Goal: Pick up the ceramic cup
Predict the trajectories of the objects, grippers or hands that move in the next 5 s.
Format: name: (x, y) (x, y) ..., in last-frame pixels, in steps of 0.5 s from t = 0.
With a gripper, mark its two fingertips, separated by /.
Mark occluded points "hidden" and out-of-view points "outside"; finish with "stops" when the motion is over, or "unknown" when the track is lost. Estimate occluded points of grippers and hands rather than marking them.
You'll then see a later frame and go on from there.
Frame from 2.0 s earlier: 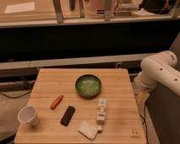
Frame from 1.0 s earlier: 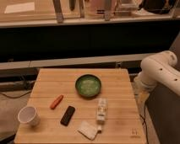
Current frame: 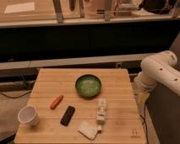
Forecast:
robot's right gripper: (139, 103)/(133, 83) (139, 103)/(133, 83) (130, 100)/(124, 80) (126, 98)/(119, 78) (115, 95)/(106, 77) (110, 94)/(99, 76) (104, 91)/(91, 75) (94, 89)/(80, 74) (87, 88)/(72, 73) (85, 87)/(69, 73) (81, 87)/(64, 74)

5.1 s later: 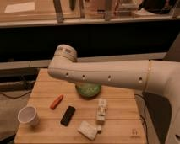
robot's right gripper: (80, 87)/(63, 75) (77, 87)/(59, 75) (75, 87)/(57, 76) (73, 86)/(54, 76) (70, 85)/(50, 76) (67, 85)/(48, 77) (66, 85)/(45, 78) (63, 86)/(42, 80) (60, 88)/(39, 84) (58, 91)/(36, 89) (55, 94)/(33, 94)

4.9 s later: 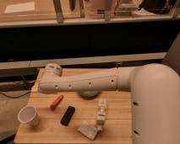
white cup: (29, 116) (29, 116) (29, 116) (29, 116) (29, 116) (29, 116) (29, 116) (29, 116) (29, 116) (30, 114) (32, 111)
robot's right gripper: (55, 94)/(33, 93) (53, 97)/(31, 98) (51, 100)/(29, 103) (50, 100)/(28, 105) (50, 101)/(28, 107) (49, 102)/(28, 109) (49, 103)/(28, 110) (49, 104)/(29, 111) (49, 104)/(29, 112) (45, 107)/(33, 112) (41, 108)/(38, 109)

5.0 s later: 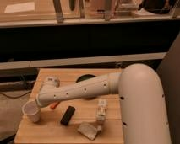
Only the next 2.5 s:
white cup: (32, 111) (33, 111) (35, 110) (37, 109) (39, 108) (40, 107)
robot's right gripper: (41, 108)/(38, 109) (41, 107)/(40, 108) (42, 107)/(41, 107) (43, 106)/(42, 107) (45, 105)/(44, 106) (47, 104)/(46, 104)

